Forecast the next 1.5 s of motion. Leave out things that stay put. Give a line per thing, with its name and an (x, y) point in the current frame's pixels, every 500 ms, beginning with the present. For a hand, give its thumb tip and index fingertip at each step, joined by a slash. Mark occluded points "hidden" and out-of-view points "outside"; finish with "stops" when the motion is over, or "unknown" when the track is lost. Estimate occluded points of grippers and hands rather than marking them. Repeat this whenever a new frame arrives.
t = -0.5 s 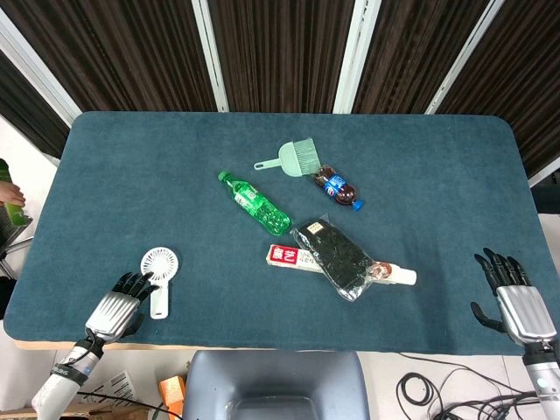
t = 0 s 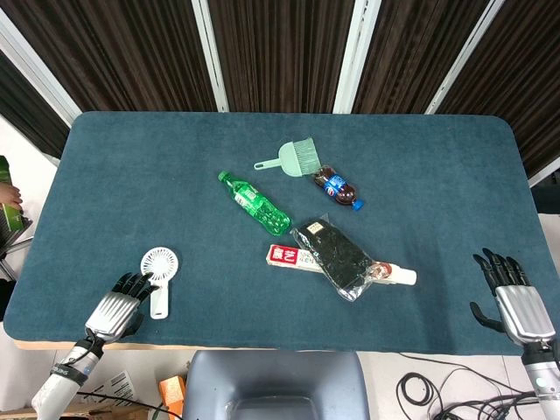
left robot hand: (143, 315)/(158, 287) (143, 315)/(161, 287) (144, 316)/(162, 287) (146, 308)/(163, 273)

